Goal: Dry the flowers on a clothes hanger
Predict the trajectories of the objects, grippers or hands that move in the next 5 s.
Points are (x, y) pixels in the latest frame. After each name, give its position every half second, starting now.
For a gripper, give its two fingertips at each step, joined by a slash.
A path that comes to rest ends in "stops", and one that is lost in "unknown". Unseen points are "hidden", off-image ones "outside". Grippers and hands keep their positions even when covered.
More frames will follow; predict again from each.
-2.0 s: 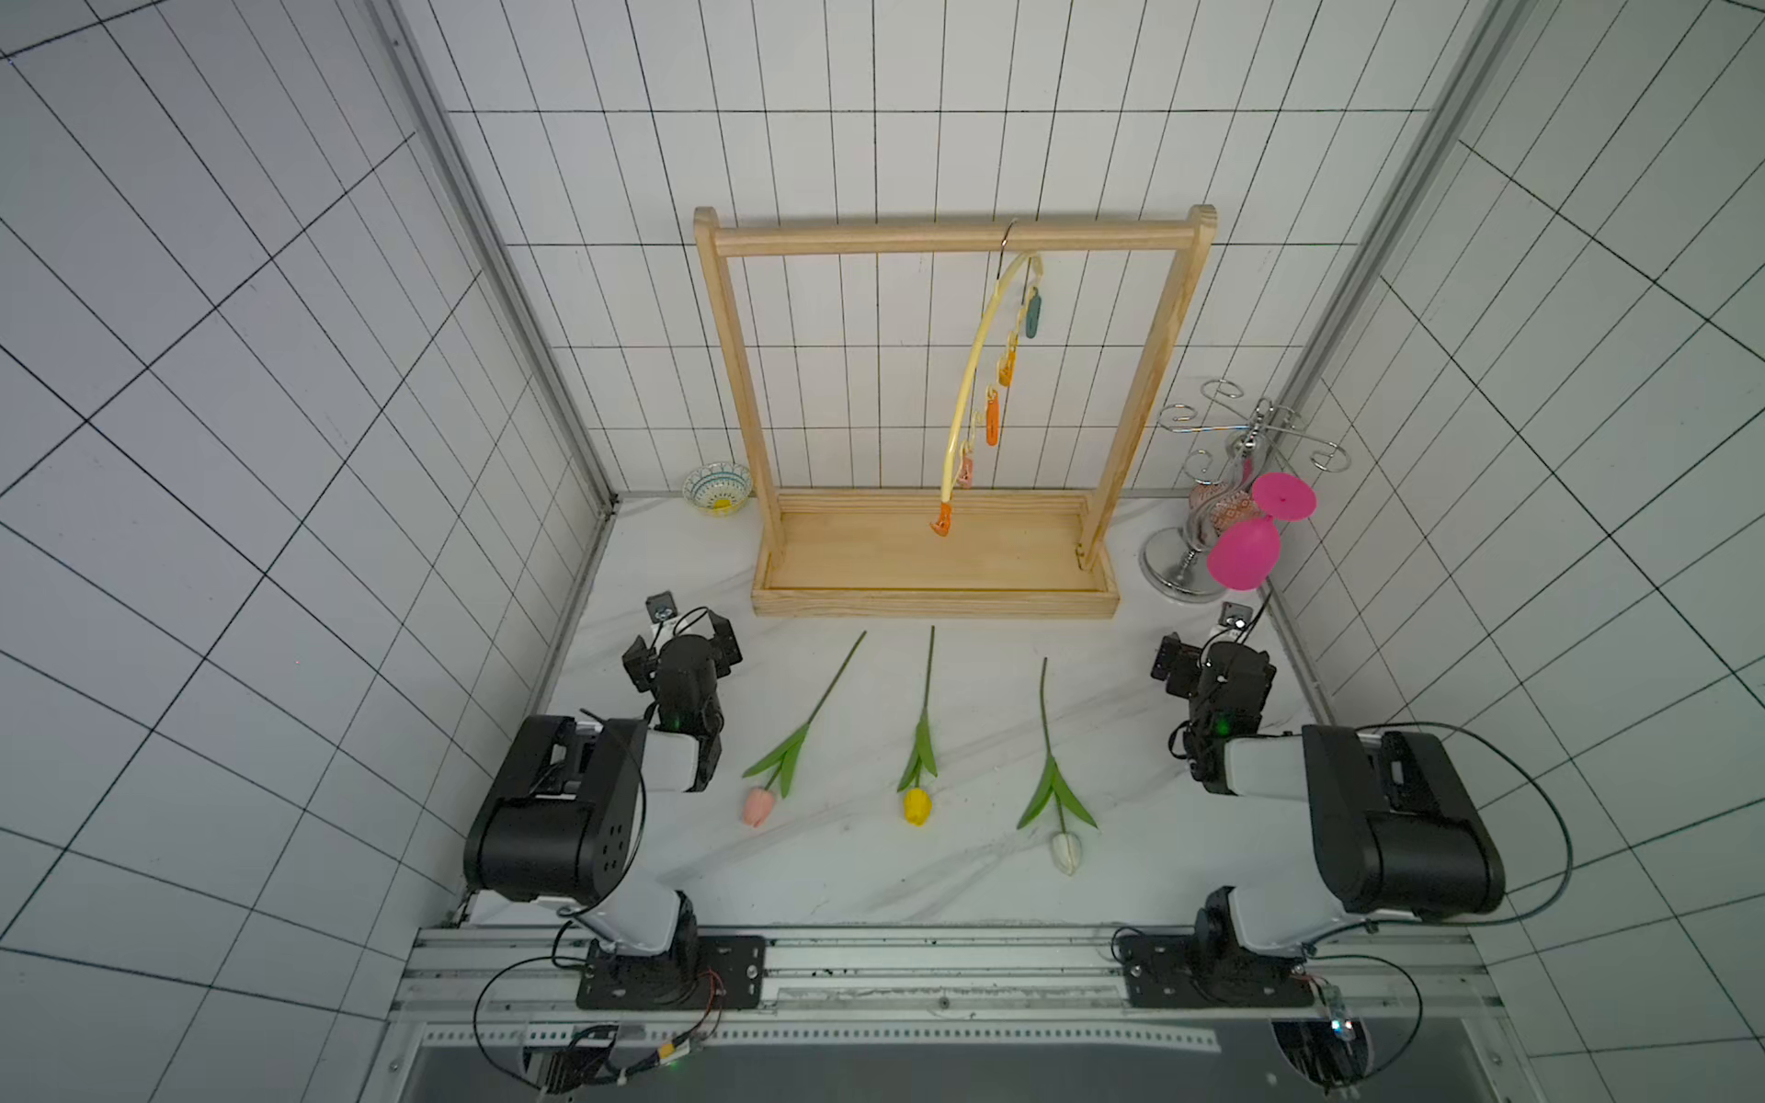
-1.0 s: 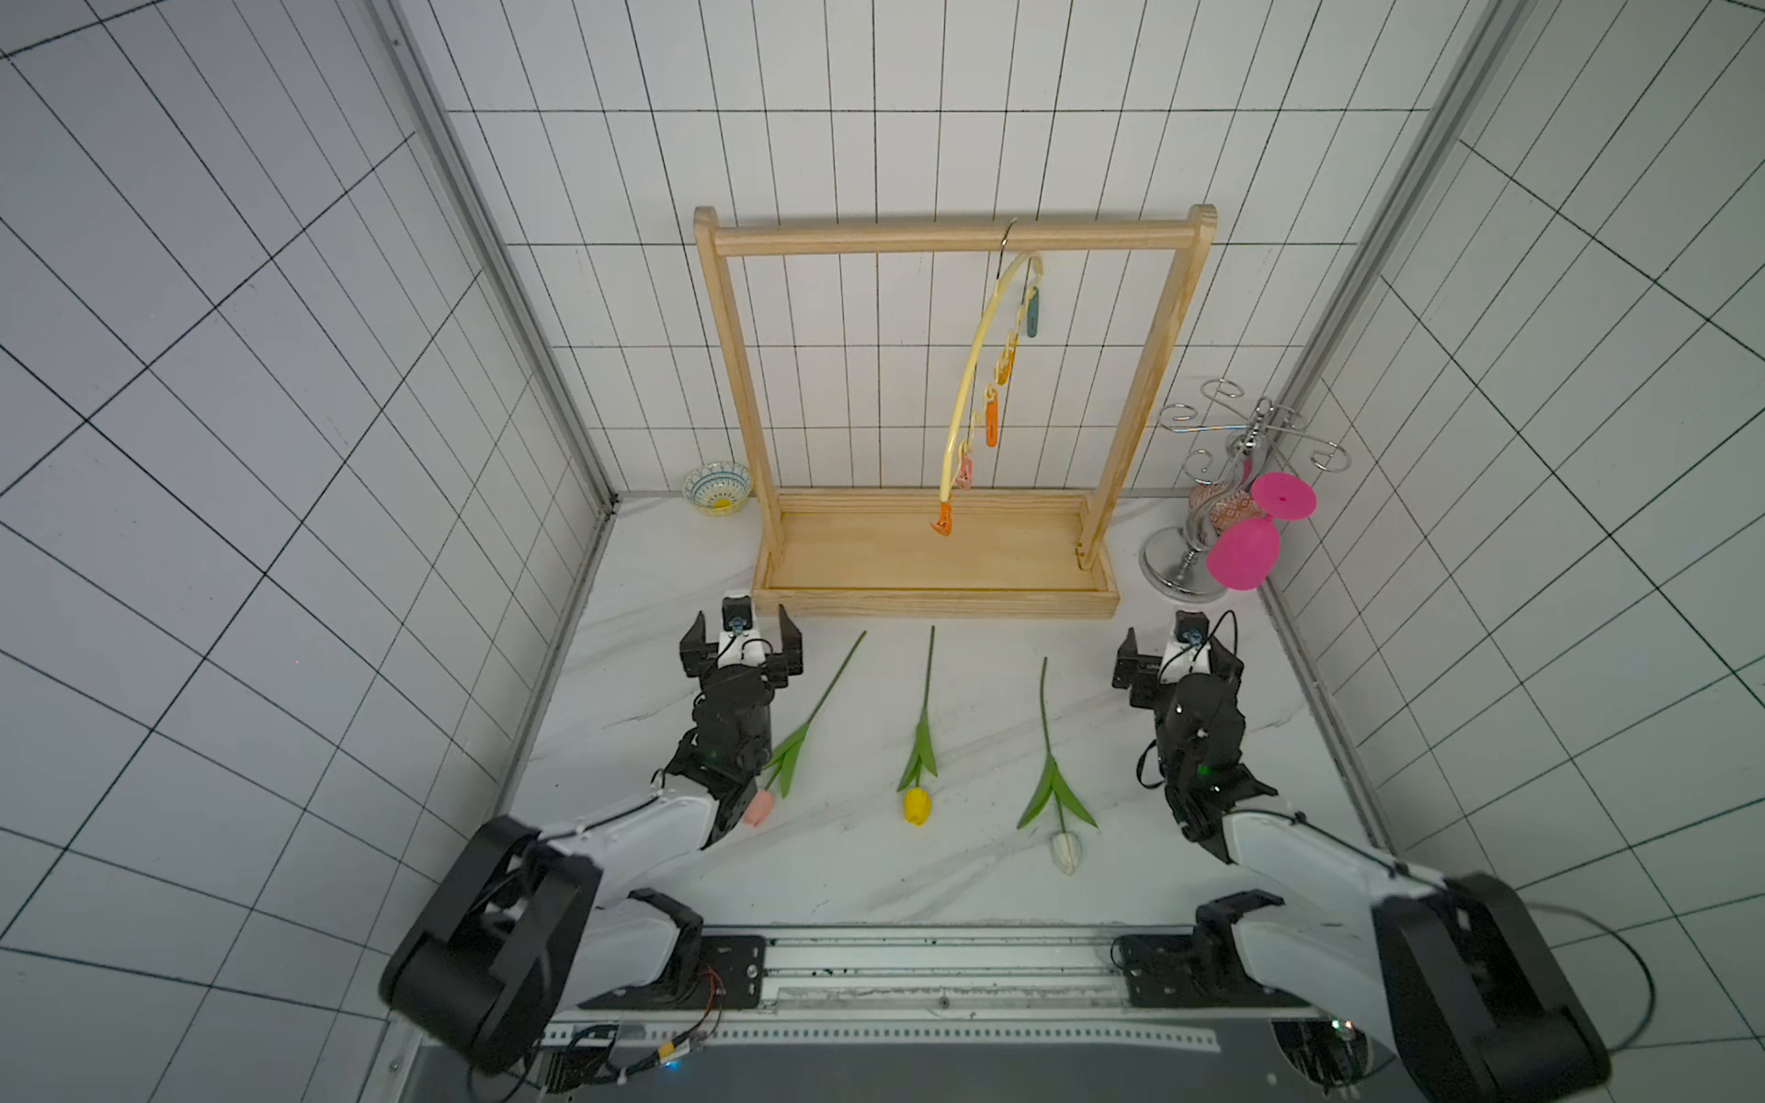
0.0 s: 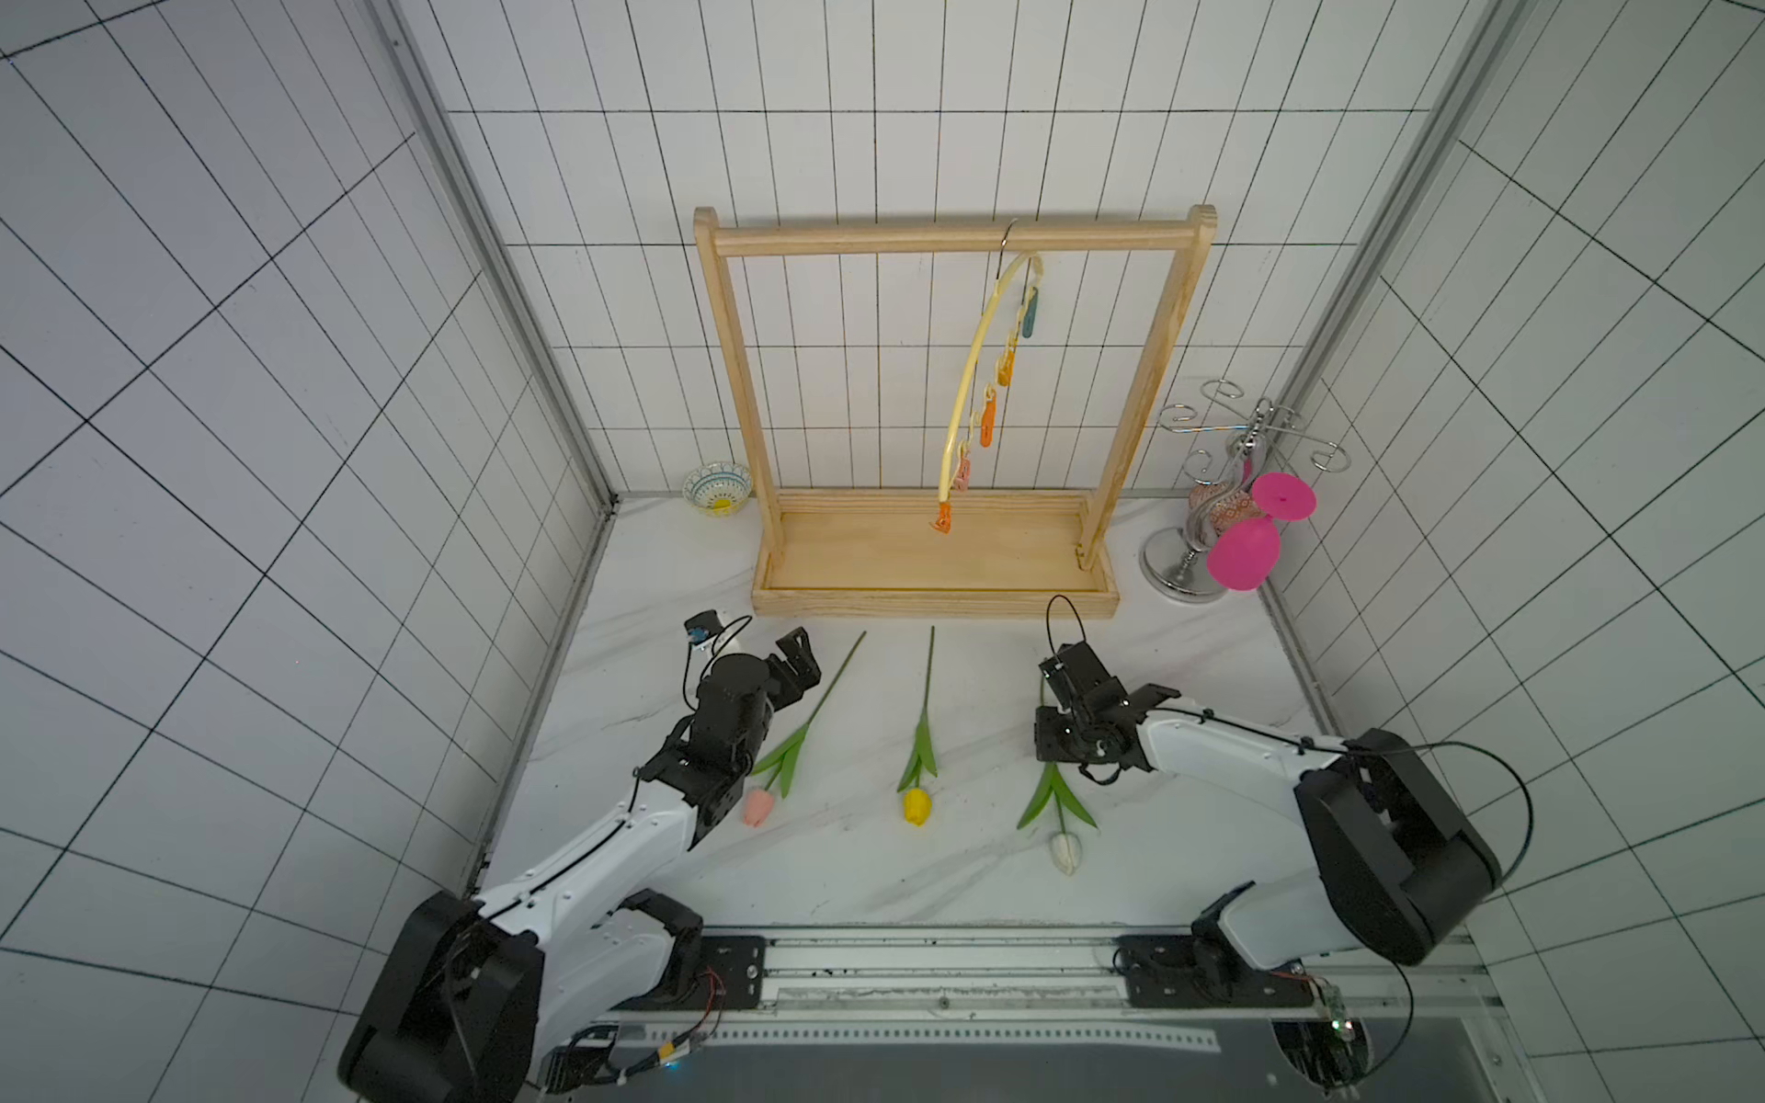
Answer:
white tulip: (1056, 783) (1056, 783) (1072, 695) (1073, 657) (1074, 617) (1071, 605) (1075, 599) (1086, 596) (1099, 597) (1114, 594) (1100, 600)
robot's left gripper: (746, 663)/(801, 634) (767, 653)/(813, 630) (799, 607)/(842, 602) (904, 473)/(936, 486) (1014, 499)/(1037, 528) (1004, 502)/(1026, 530) (1034, 477)/(1051, 504) (1047, 484)/(1062, 512) (1067, 485)/(1086, 521) (1072, 475)/(1093, 512) (1080, 483)/(1101, 519)
robot's right gripper: (1038, 739)/(1068, 741) (1042, 733)/(1044, 733) (1066, 636)/(1068, 635) (1062, 629)/(1063, 629) (1078, 558)/(1079, 558) (1061, 547)/(1063, 547) (1066, 545)/(1067, 545) (1081, 539)/(1083, 539) (1096, 538)/(1097, 538) (1125, 537)/(1126, 537) (1093, 543)/(1094, 543)

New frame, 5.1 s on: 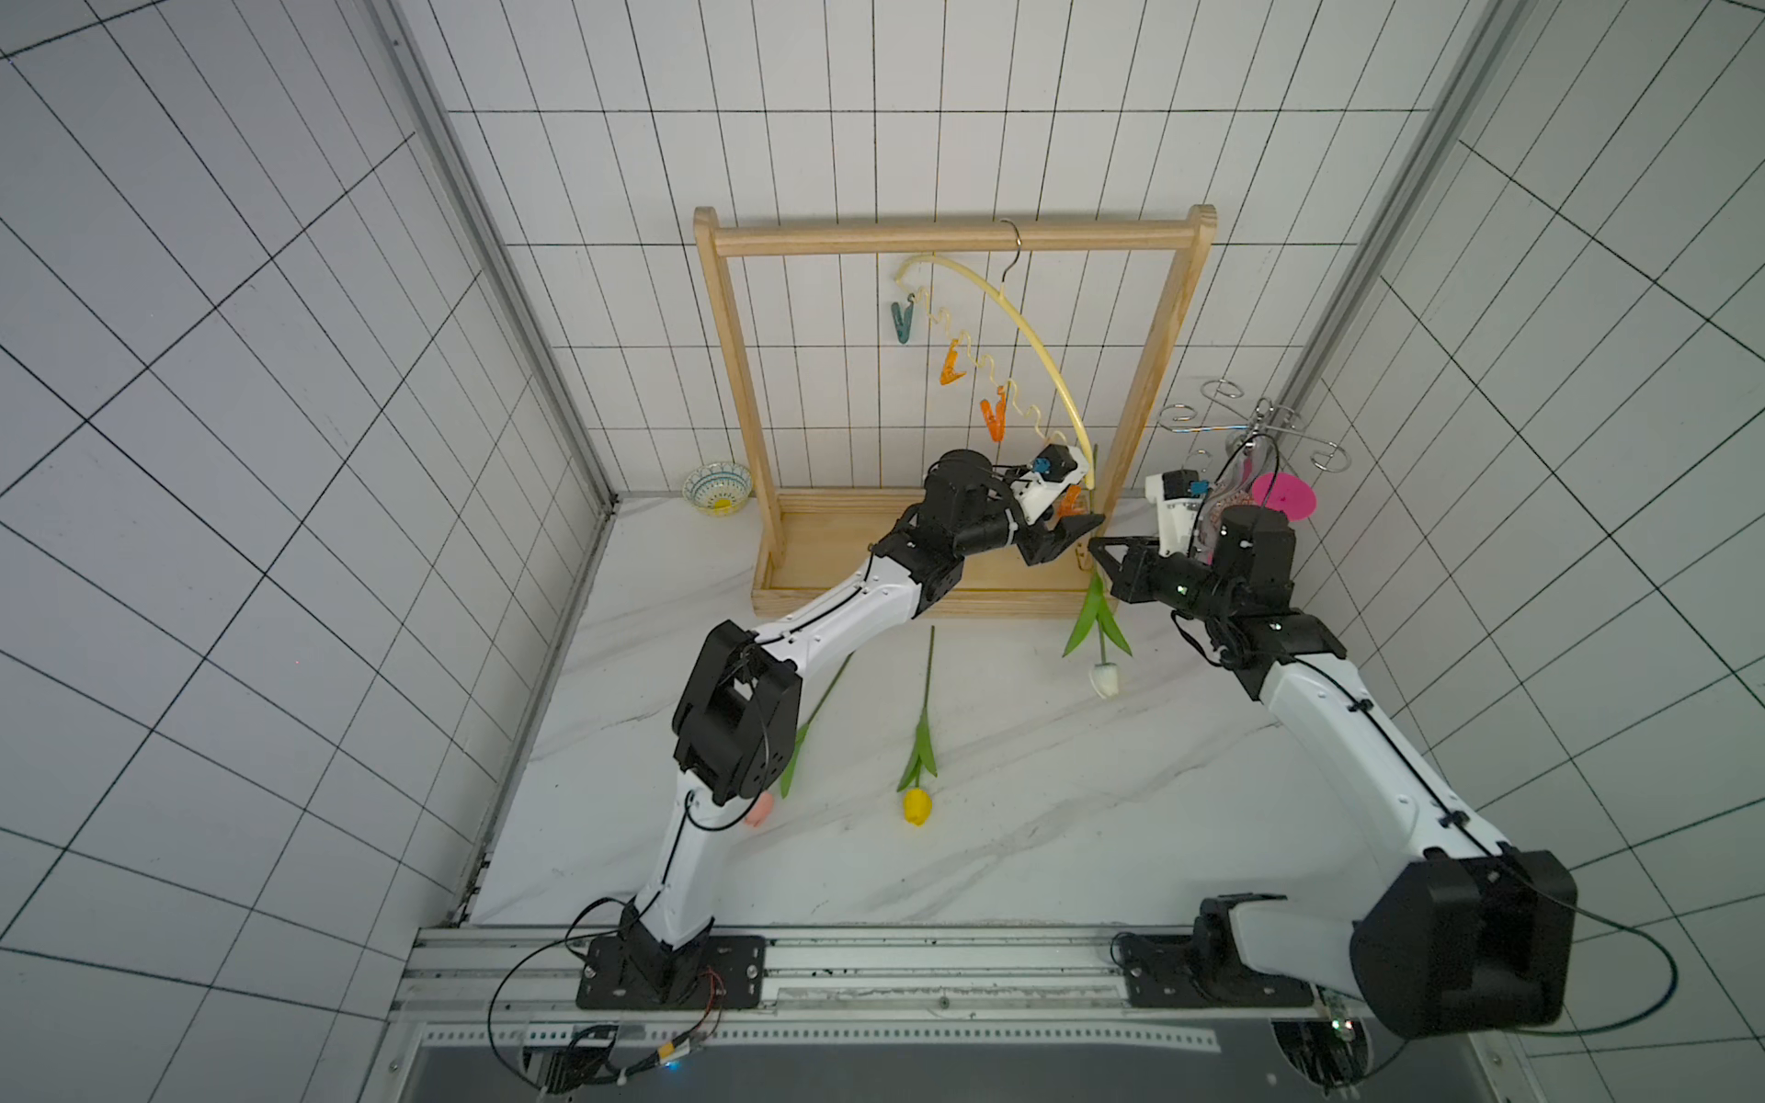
white tulip: (1098, 601) (1098, 603) (1098, 604) (1051, 612) stops

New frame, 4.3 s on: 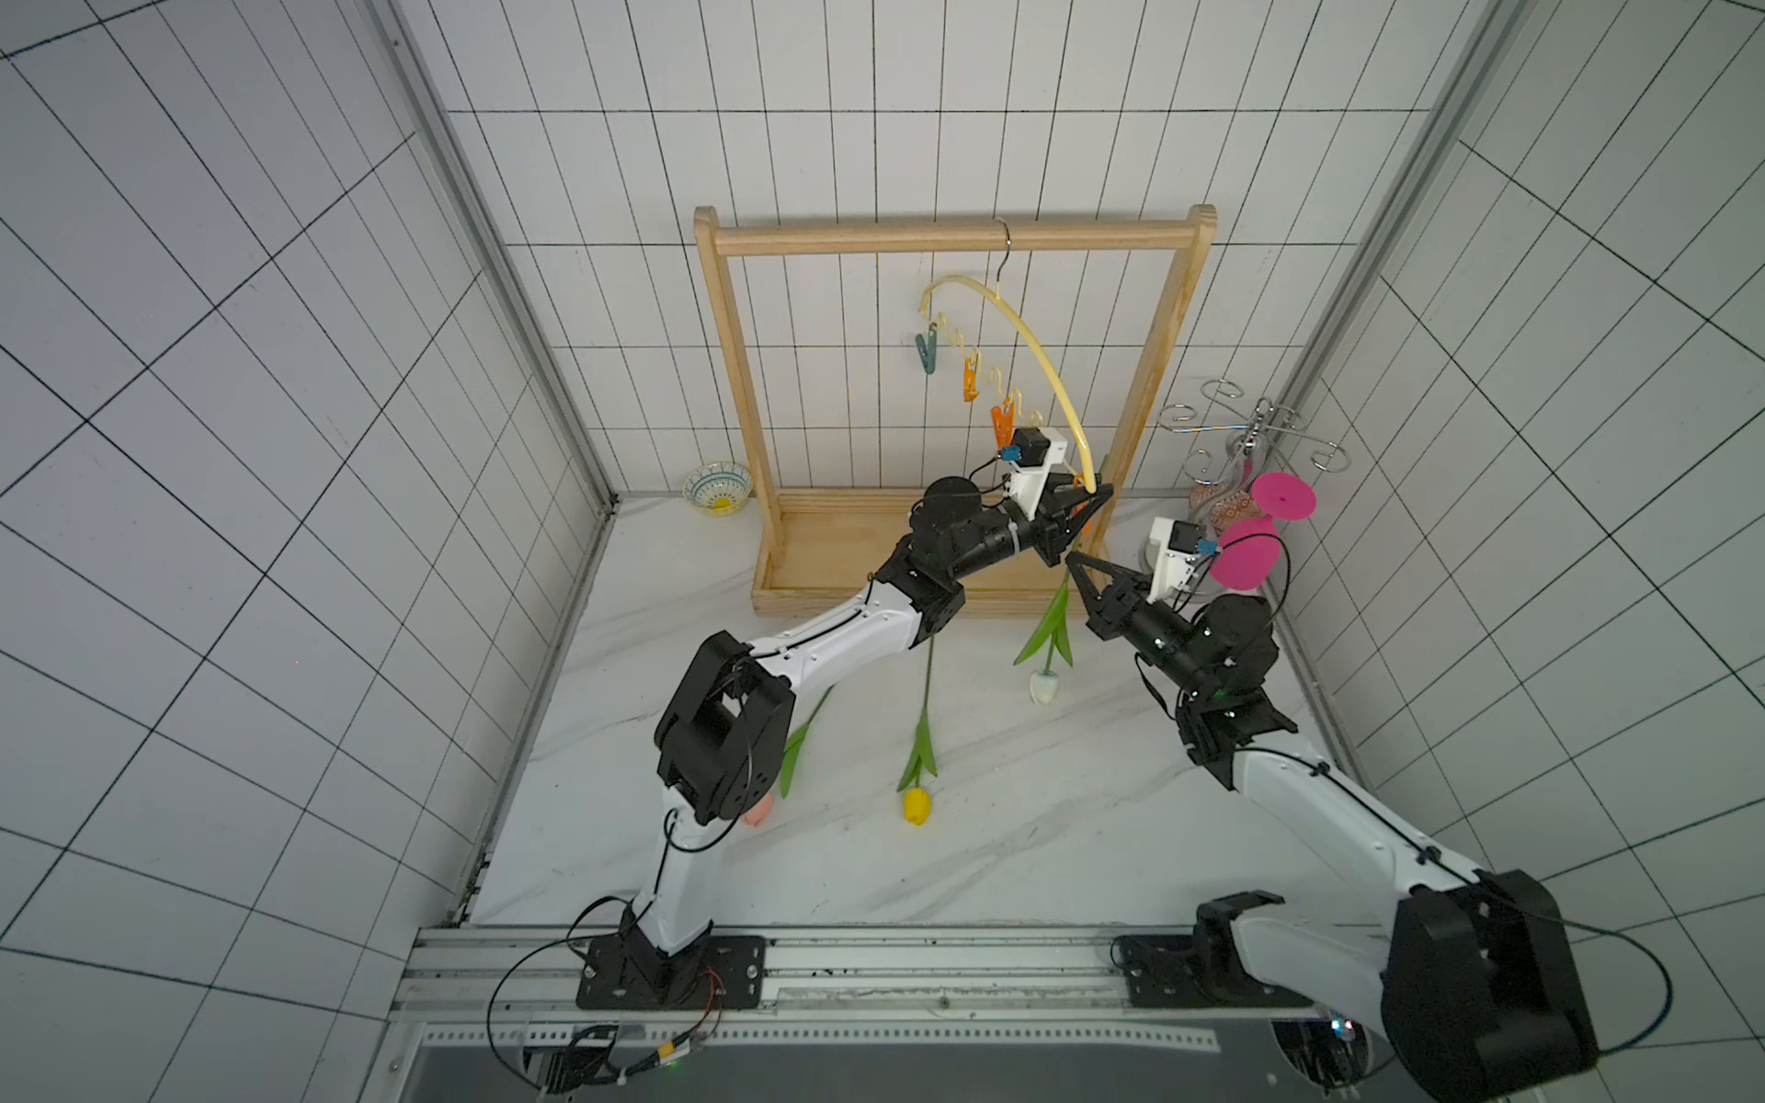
white tulip: (1054, 609) (1055, 611) (1056, 612) (1053, 607) (1047, 614) (1040, 626) stops
yellow clothes hanger with clips: (1012, 381) (1009, 378) (1005, 376) (995, 375) (975, 372) (958, 370) stops

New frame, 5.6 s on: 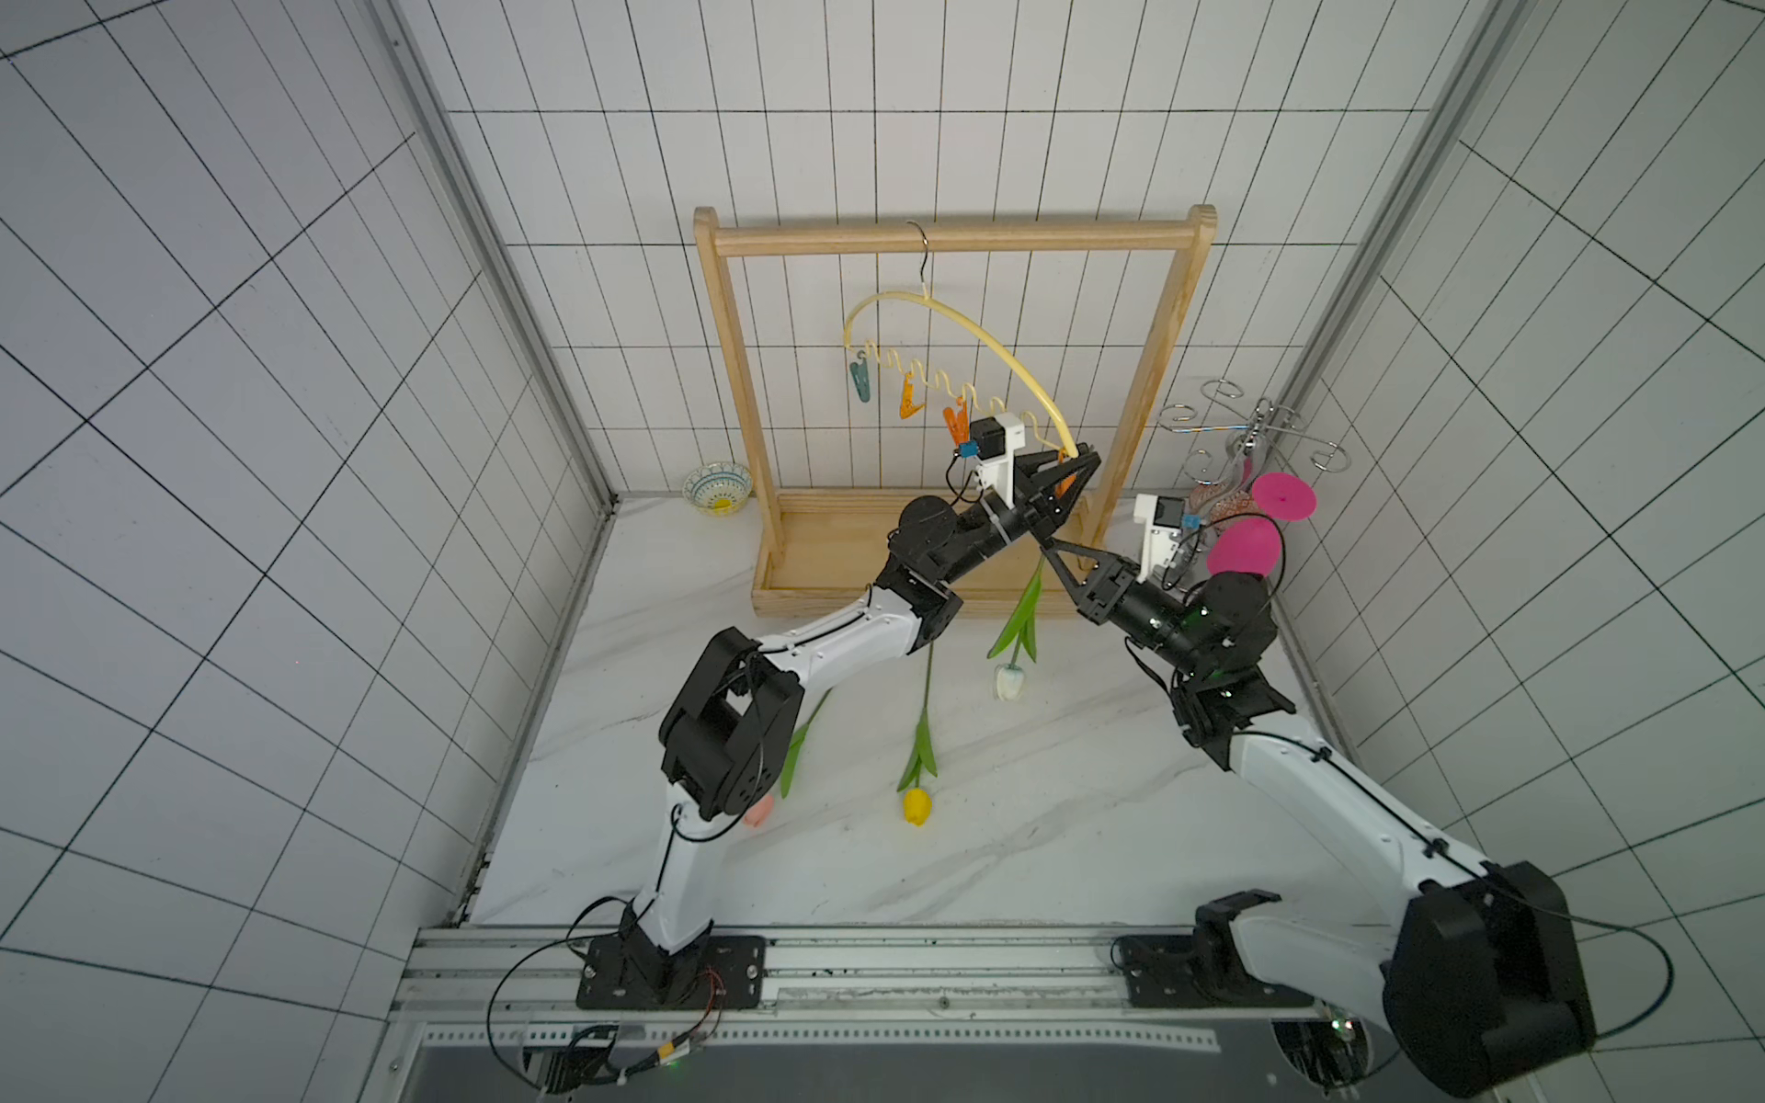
white tulip: (1026, 604) (1031, 612) (1040, 596) (1000, 575) (930, 559) (935, 549) (935, 549) (935, 549) (935, 549) (935, 549) (960, 544)
yellow tulip: (921, 742) (921, 742) (921, 742) (921, 742) (921, 742) (921, 742) (921, 742) (923, 741) (927, 717) (927, 662) (972, 621)
yellow clothes hanger with clips: (957, 370) (946, 364) (935, 367) (918, 367) stops
robot's left gripper: (1090, 450)/(1099, 459) (1079, 451)/(1111, 480) (1020, 465)/(1074, 501) (892, 555)/(958, 567) (799, 642)/(858, 619) (751, 668)/(801, 626) (761, 669)/(811, 628) (762, 668)/(813, 627) (757, 666)/(807, 625) (740, 671)/(788, 629) (801, 629)/(849, 612)
robot's right gripper: (1043, 544)/(1044, 544) (1045, 551)/(1046, 551) (1044, 545)/(1045, 545) (1047, 530)/(1052, 531) (1037, 544)/(1048, 546) (955, 673)/(979, 676) (916, 690)/(941, 692) (918, 701)/(930, 702) (921, 692)/(923, 692) (920, 609)/(922, 609) (970, 565)/(972, 566)

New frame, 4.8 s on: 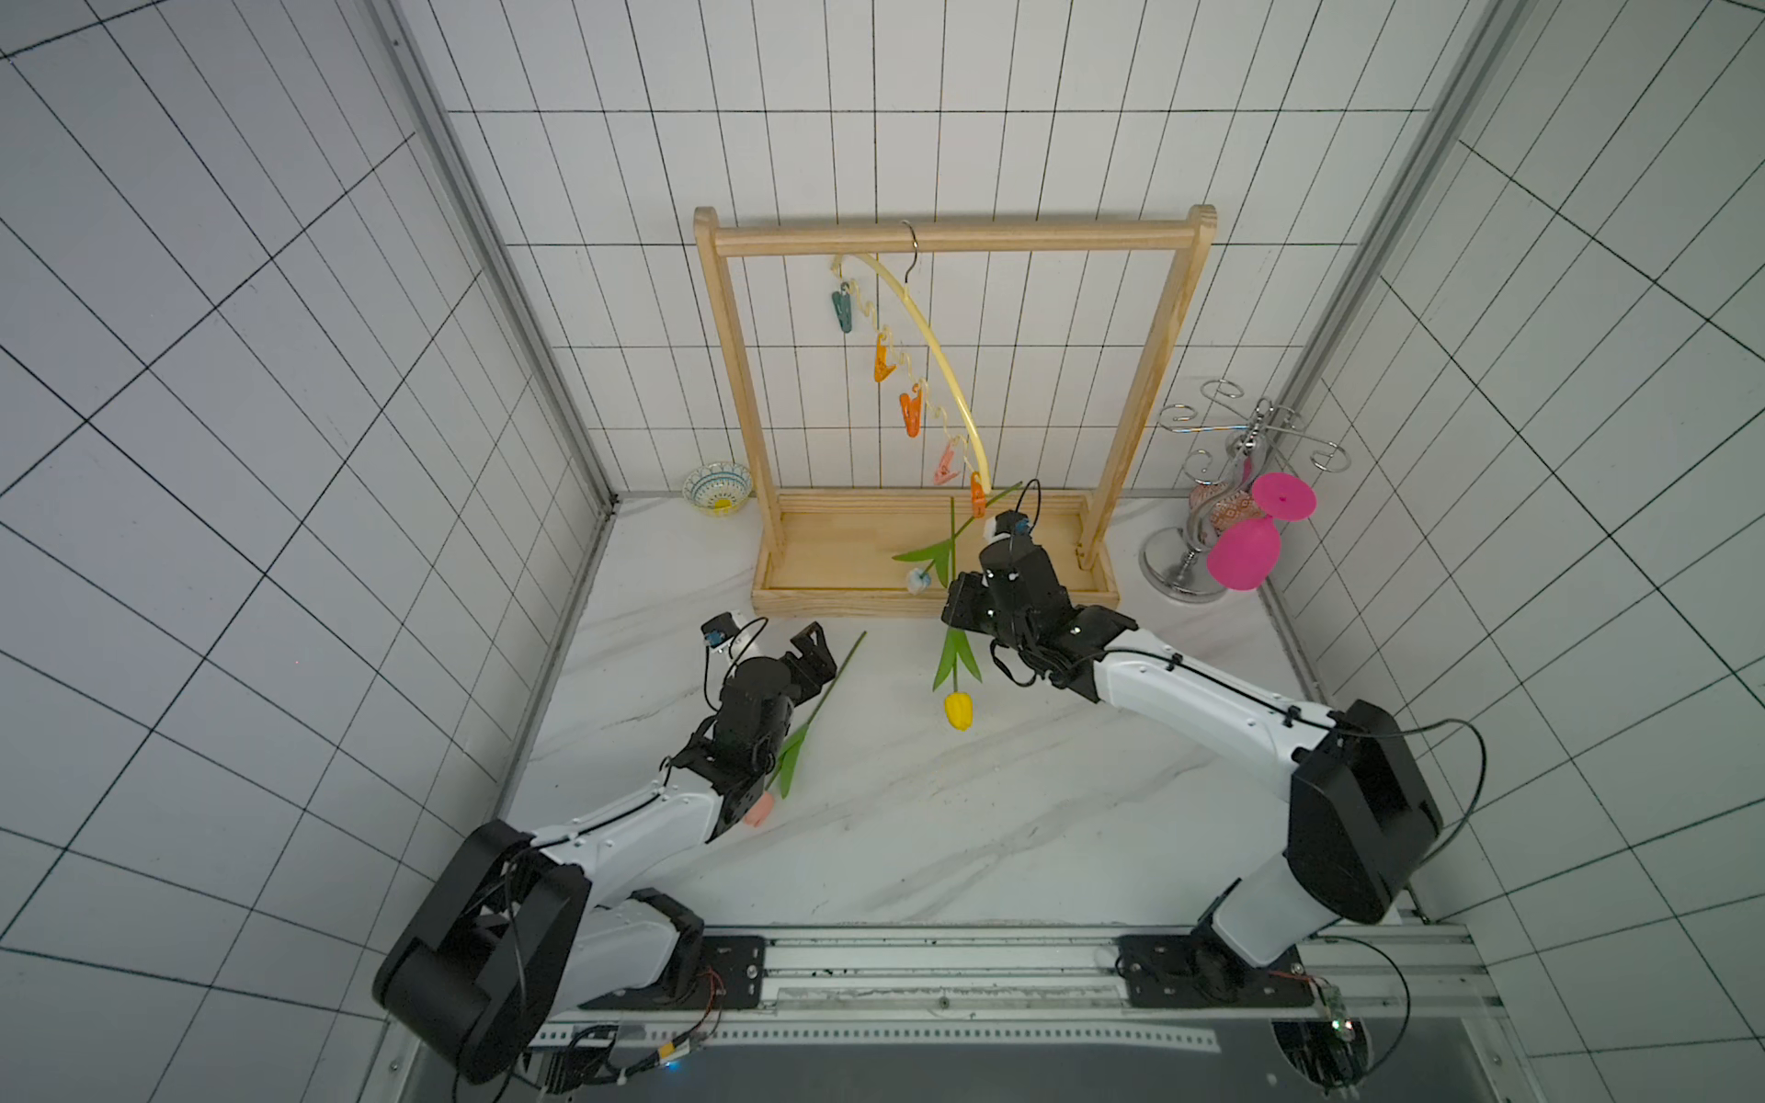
white tulip: (946, 546) (982, 540) (1011, 537) (1018, 538) (1007, 540) (1007, 540) (1007, 540) (1003, 540) (998, 544) (993, 557) (965, 549)
yellow tulip: (954, 634) (998, 601) (1014, 587) (1020, 574) (1015, 574) (1015, 572) (1015, 571) (1012, 569) (1003, 565) stops
robot's left gripper: (767, 658)/(816, 628) (856, 536)/(900, 533) (935, 462)/(985, 484) (961, 450)/(1003, 475) (955, 444)/(992, 467) (958, 444)/(987, 462) (954, 435)/(986, 456) (959, 441)/(980, 454) (971, 435)/(1000, 455) (969, 444)/(993, 463) (945, 440)/(979, 471)
robot's right gripper: (952, 587)/(954, 587) (1004, 546)/(1005, 547) (1018, 535)/(1020, 535) (1023, 522)/(1025, 523) (1014, 523)/(1015, 523) (1013, 520)/(1014, 521) (1012, 521)/(1014, 521) (1010, 521)/(1012, 521) (995, 511)/(997, 511) (984, 512)/(986, 512) (981, 512)/(982, 512)

